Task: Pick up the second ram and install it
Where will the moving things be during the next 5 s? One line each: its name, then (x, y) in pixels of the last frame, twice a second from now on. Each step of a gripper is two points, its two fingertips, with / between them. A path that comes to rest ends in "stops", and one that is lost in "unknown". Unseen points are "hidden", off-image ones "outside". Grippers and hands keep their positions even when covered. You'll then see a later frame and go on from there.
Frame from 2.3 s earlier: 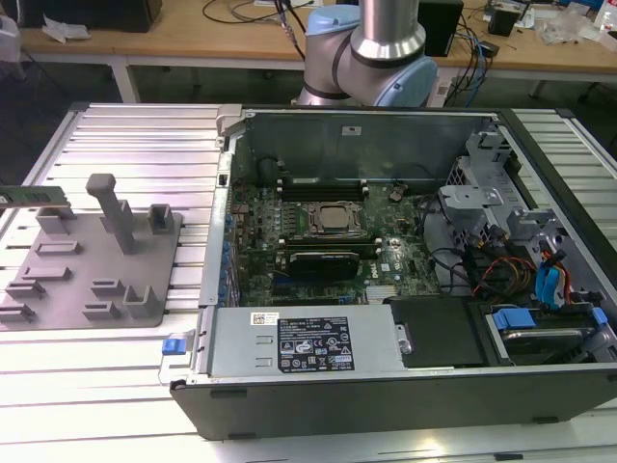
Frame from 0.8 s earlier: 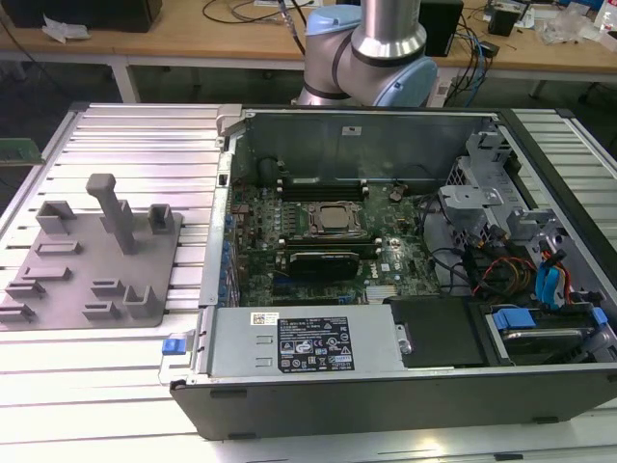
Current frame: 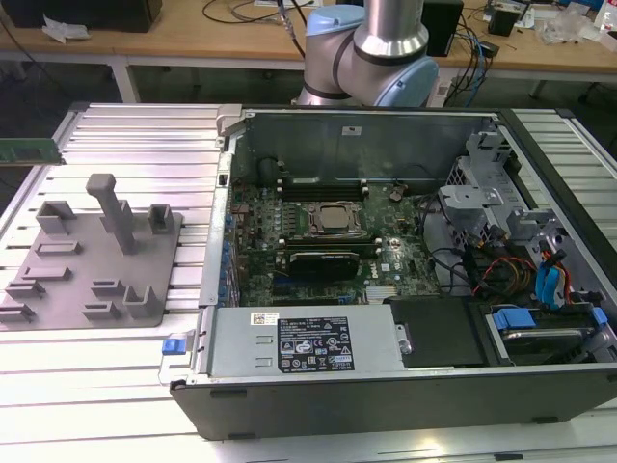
green RAM stick: (0, 151) (17, 151) (35, 151) (53, 151) (73, 151) (93, 151) (122, 151) (159, 152) (196, 153) (230, 153) (255, 156)
gripper: outside outside outside (17, 171)/(17, 171) (33, 171)/(33, 171) (55, 171)/(55, 171) (99, 171)/(99, 171) (127, 171)/(127, 171) (168, 172)/(168, 172) (202, 172)/(202, 172) (239, 173)/(239, 173)

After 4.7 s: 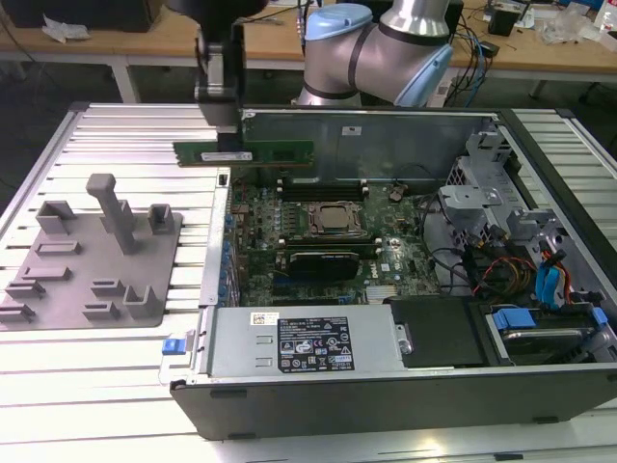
green RAM stick: (244, 153) (263, 157) (282, 161) (302, 165) (314, 167) (315, 169) (317, 173) (326, 179) (327, 185) (327, 190) (328, 195)
gripper: (221, 173)/(221, 173) (249, 175)/(249, 175) (278, 181)/(278, 181) (291, 184)/(291, 184) (294, 185)/(294, 185) (296, 184)/(296, 184) (298, 189)/(298, 189) (308, 194)/(308, 194) (309, 201)/(309, 201) (310, 206)/(310, 206) (311, 212)/(311, 212)

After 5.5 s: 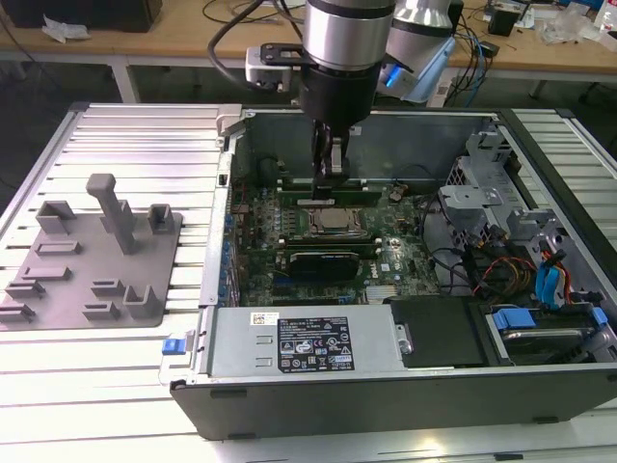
green RAM stick: (329, 200) (330, 203) (329, 205) (328, 208) (327, 212) (326, 215) (326, 218) (327, 220) (328, 222) (329, 225) (330, 227)
gripper: (311, 215)/(311, 215) (312, 218)/(312, 218) (312, 221)/(312, 221) (311, 223)/(311, 223) (310, 224)/(310, 224) (309, 230)/(309, 230) (309, 232)/(309, 232) (309, 232)/(309, 232) (309, 233)/(309, 233) (308, 239)/(308, 239) (311, 241)/(311, 241)

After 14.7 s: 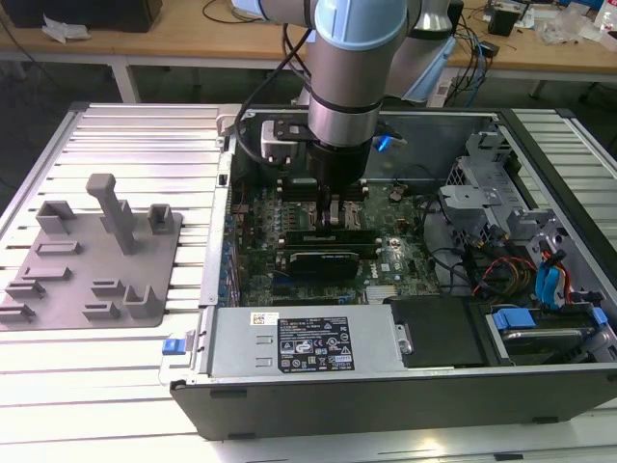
gripper: (313, 251)/(313, 251) (313, 252)/(313, 252) (313, 253)/(313, 253) (313, 251)/(313, 255) (314, 243)/(314, 247) (319, 240)/(319, 244) (328, 240)/(329, 244) stops

